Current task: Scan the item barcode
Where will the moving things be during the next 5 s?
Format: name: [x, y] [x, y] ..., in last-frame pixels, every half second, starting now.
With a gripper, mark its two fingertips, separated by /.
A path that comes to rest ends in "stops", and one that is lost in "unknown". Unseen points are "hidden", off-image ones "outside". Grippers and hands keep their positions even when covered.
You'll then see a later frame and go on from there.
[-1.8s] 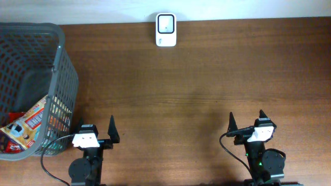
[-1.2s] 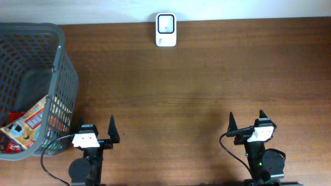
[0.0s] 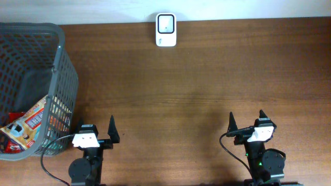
yellow snack bag: [29, 124] [29, 124] [29, 124] [29, 124] [29, 124] [29, 124] [29, 123] [31, 118] [31, 106] [29, 83] [24, 51]
left gripper: [81, 117]/[112, 115] [87, 98]/[123, 111] [101, 78]/[134, 104] [94, 55]/[103, 80] [39, 66]/[44, 75] [32, 84]/[39, 83] [37, 96]/[45, 91] [35, 95]/[41, 90] [31, 86]/[36, 82] [25, 67]/[29, 64] [17, 43]/[21, 39]

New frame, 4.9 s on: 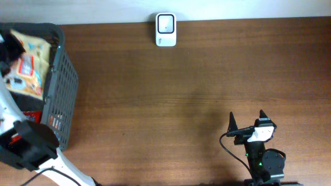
yellow snack bag: [27, 65] [111, 60] [184, 76] [196, 90] stops
small orange tissue pack: [51, 122] [51, 122] [51, 122] [51, 122] [51, 122] [51, 122] [85, 107] [120, 92] [154, 76] stops
left gripper: [20, 52]/[23, 49] [108, 52]/[112, 46] [187, 61]/[194, 51] [160, 67]/[169, 55] [53, 78]/[62, 65] [35, 115]/[43, 103] [75, 103]/[84, 95] [114, 91]/[124, 87] [154, 79]/[164, 79] [115, 21]/[119, 40] [17, 92]/[28, 76]

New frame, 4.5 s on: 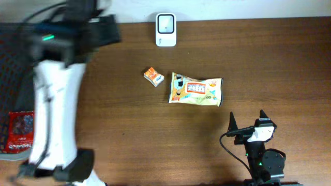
small teal tissue pack: hidden [52, 139] [52, 139] [39, 110] [89, 65] [151, 60] [168, 70] stops
red candy bag: [23, 131] [23, 131] hidden [23, 131] [23, 131] [23, 131] [23, 131] [23, 131] [23, 131] [22, 128] [27, 88]
left gripper: [115, 21]/[119, 40] [17, 92]/[28, 76] [35, 118]/[42, 111] [30, 104]/[38, 97] [86, 60]/[90, 67] [151, 58]/[158, 66] [148, 28]/[153, 44] [43, 57]/[54, 52] [30, 103]/[40, 96] [32, 113]/[40, 108] [23, 77]/[26, 72]

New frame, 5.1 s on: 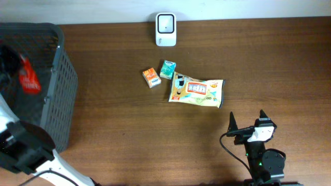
red candy bag: [28, 75] [134, 42] [181, 76] [181, 75] [180, 74] [180, 74] [180, 74] [180, 74] [180, 74] [179, 74] [182, 58]
left gripper: [20, 65]/[22, 59] [136, 35]/[136, 41] [184, 75]/[191, 74] [135, 53]/[144, 61] [87, 31]/[96, 47] [107, 36]/[111, 54] [133, 41]/[133, 59] [132, 38]/[133, 56] stops
right gripper: [231, 112]/[261, 110] [231, 112]/[261, 110] [231, 112]/[261, 110] [231, 112]/[261, 110] [231, 112]/[261, 110] [231, 112]/[261, 110] [230, 112]/[260, 109] [216, 93]/[232, 88] [192, 62]/[187, 53] [185, 81]/[180, 71] [191, 61]/[190, 58]

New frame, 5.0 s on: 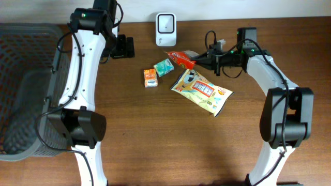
yellow snack bag: [202, 91] [202, 91] [202, 91] [202, 91] [209, 96] [216, 102] stops
small teal tissue pack: [163, 67] [163, 67] [163, 67] [163, 68] [171, 78] [179, 87] [183, 79] [187, 72] [182, 75] [175, 42] [170, 21]
red candy bag: [182, 58] [180, 56] [197, 64] [200, 66] [204, 68] [207, 71] [209, 70] stops
right gripper: [191, 61]/[190, 58] [192, 59]/[191, 56] [189, 46]/[186, 40] [169, 57]/[167, 51] [172, 76]/[169, 69] [180, 89]/[176, 81] [185, 80]/[180, 74] [189, 71]/[185, 66] [186, 74]/[183, 70] [179, 44]/[177, 40] [174, 25]/[173, 21]

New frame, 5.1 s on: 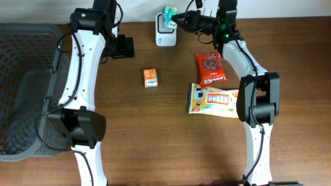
small orange tissue pack: [151, 78] [151, 78] [151, 78] [151, 78] [151, 78] [155, 78] [176, 80] [172, 80] [155, 77] [162, 83] [169, 56]
small teal tissue pack: [169, 17] hidden hidden hidden hidden [330, 82] stops
right gripper: [173, 21]/[172, 17] [155, 25]/[159, 21] outside outside [262, 50]/[250, 36] [164, 75]/[158, 71] [183, 77]/[181, 73] [169, 79]/[174, 77] [158, 76]/[155, 73] [165, 83]/[163, 80] [173, 59]/[171, 56]

